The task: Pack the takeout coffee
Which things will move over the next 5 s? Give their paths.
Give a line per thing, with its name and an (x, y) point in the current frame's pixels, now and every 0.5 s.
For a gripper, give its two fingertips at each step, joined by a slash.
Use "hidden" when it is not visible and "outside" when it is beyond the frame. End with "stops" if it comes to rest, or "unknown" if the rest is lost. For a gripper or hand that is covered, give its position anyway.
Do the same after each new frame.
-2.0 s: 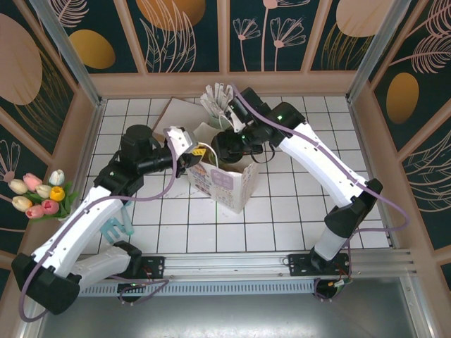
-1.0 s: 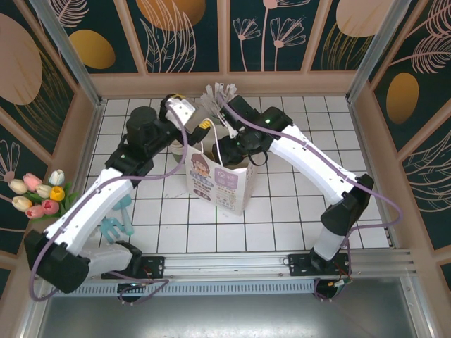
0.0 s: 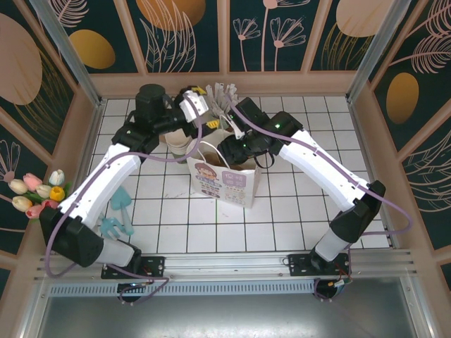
green coffee cup with black lid: (230, 153) (230, 153) (233, 150) (230, 153) (231, 152) (231, 151) (232, 150) (230, 152) (228, 159) (228, 162) (228, 163)
robot's left gripper: (205, 95)/(217, 120) (224, 116)/(225, 121) (219, 125)/(219, 125) (220, 103)/(222, 106) (209, 101)/(220, 116) (222, 97)/(228, 119) (224, 111)/(224, 111) (224, 101)/(224, 101) (210, 94)/(222, 109) (183, 103)/(205, 111) (190, 126)/(203, 131)
robot's right gripper: (225, 156)/(246, 149) (225, 156)/(246, 149) (228, 151)/(250, 144) (225, 156)/(246, 147) (223, 158)/(242, 148) (225, 155)/(244, 145) (226, 153)/(246, 144) (223, 156)/(242, 144) (223, 166)/(241, 154) (221, 171)/(238, 158) (222, 172)/(238, 159)

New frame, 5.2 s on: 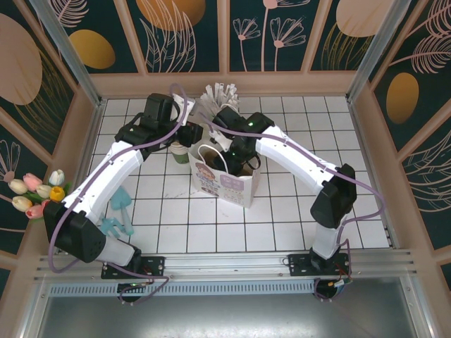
printed paper bag: (224, 170) (228, 170) (229, 169) (229, 169) (230, 168) (230, 168) (230, 167) (230, 167) (231, 165) stops
robot's left gripper: (195, 129)/(201, 131) (207, 127)/(207, 127) (207, 126)/(208, 126) stops
robot's right gripper: (222, 173)/(239, 160) (221, 177)/(237, 164) (224, 180)/(240, 168) (229, 181)/(245, 170) (229, 181)/(246, 170) (228, 179)/(245, 169) (228, 179)/(245, 169) (228, 177)/(245, 167) (230, 176)/(249, 168) stops

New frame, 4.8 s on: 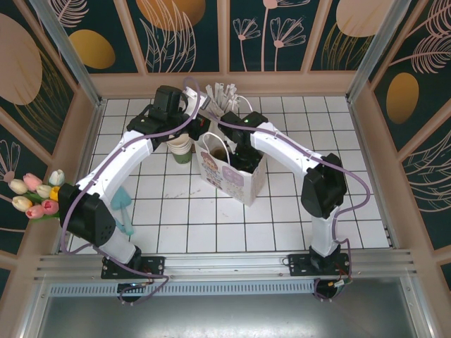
robot's left gripper: (209, 123)/(209, 123) (209, 123)/(209, 123) (210, 123)/(210, 123) (210, 123)/(210, 123) (210, 123)/(210, 123) (209, 122)/(210, 122) (214, 110)/(214, 110) stops

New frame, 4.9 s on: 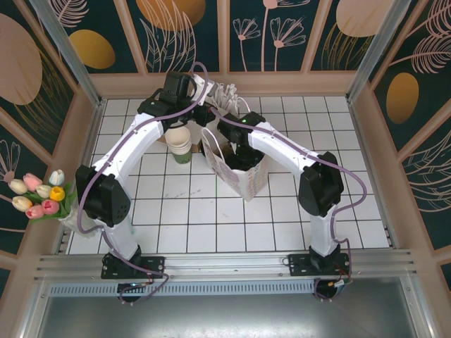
printed paper bag: (236, 157) (236, 156) (235, 156) (236, 155) (236, 152) (236, 149) (237, 147) (241, 145) (247, 145) (252, 161) (251, 164)
green coffee cup with black lid: hidden hidden hidden hidden hidden hidden (236, 141) (239, 130) (252, 124) (254, 114) (245, 113)
robot's left gripper: (216, 112)/(216, 112) (215, 113)/(215, 113) (213, 113)/(214, 113) (215, 113)/(216, 113) (216, 114)/(216, 114) (213, 116)/(214, 116) (212, 110)/(212, 110) (214, 120)/(215, 121) (203, 103)/(218, 122) (215, 84)/(227, 113) (230, 95)/(234, 127)
robot's right gripper: (236, 177)/(256, 169) (237, 175)/(257, 168) (236, 175)/(256, 167) (232, 166)/(252, 159) (229, 150)/(250, 145) (231, 141)/(253, 135) (231, 143)/(253, 138) (231, 132)/(254, 131) (245, 127)/(267, 131) (248, 117)/(268, 124) (242, 118)/(261, 123)

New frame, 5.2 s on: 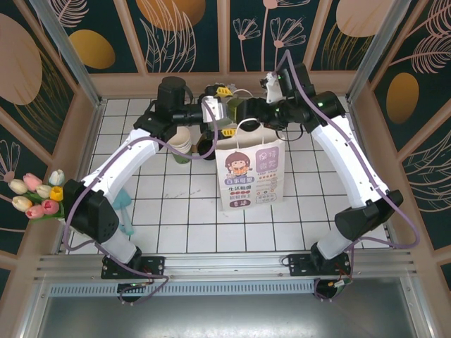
green coffee cup with black lid: (241, 113) (239, 117) (240, 118) (238, 119) (236, 120) (234, 118) (234, 121) (233, 123) (233, 123) (234, 121) (233, 119)
robot's left gripper: (231, 97)/(235, 128) (236, 104)/(238, 130) (235, 109)/(238, 130) (235, 106)/(238, 135) (225, 105)/(230, 133) (225, 113)/(229, 140) (224, 108)/(229, 134) (222, 106)/(228, 134) (223, 113)/(226, 133) (225, 113)/(228, 132) (225, 112)/(229, 130)
robot's right gripper: (238, 117)/(257, 121) (235, 122)/(254, 125) (236, 123)/(254, 126) (233, 125)/(250, 126) (233, 125)/(250, 125) (232, 125)/(248, 125) (232, 128)/(247, 128) (230, 130)/(245, 130) (230, 129)/(245, 130) (230, 122)/(249, 118) (224, 126)/(244, 121)

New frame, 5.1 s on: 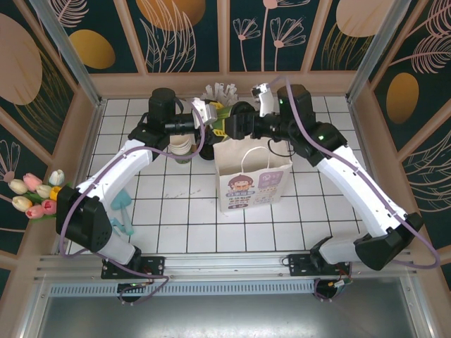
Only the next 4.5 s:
printed paper bag: (252, 172) (252, 172) (252, 170) (252, 169) (252, 170) (252, 170) (251, 169) (246, 166) (239, 162) (239, 158)
green coffee cup with black lid: (233, 119) (233, 120) (238, 126) (245, 133) (254, 143) (252, 150) (248, 155) (243, 158) (241, 158) (242, 148)
robot's left gripper: (225, 112)/(229, 131) (225, 114)/(228, 132) (224, 111)/(229, 138) (199, 103)/(216, 123) (208, 138)/(222, 139) (216, 151)/(227, 151) (219, 155)/(223, 155) (216, 147)/(216, 147) (212, 136)/(213, 137) (213, 136)/(213, 137)
robot's right gripper: (224, 124)/(244, 119) (227, 123)/(248, 121) (228, 124)/(248, 122) (240, 134)/(262, 135) (250, 145)/(274, 145) (246, 159)/(267, 149) (246, 159)/(264, 142) (239, 166)/(255, 150) (234, 169)/(251, 155) (237, 149)/(256, 141)

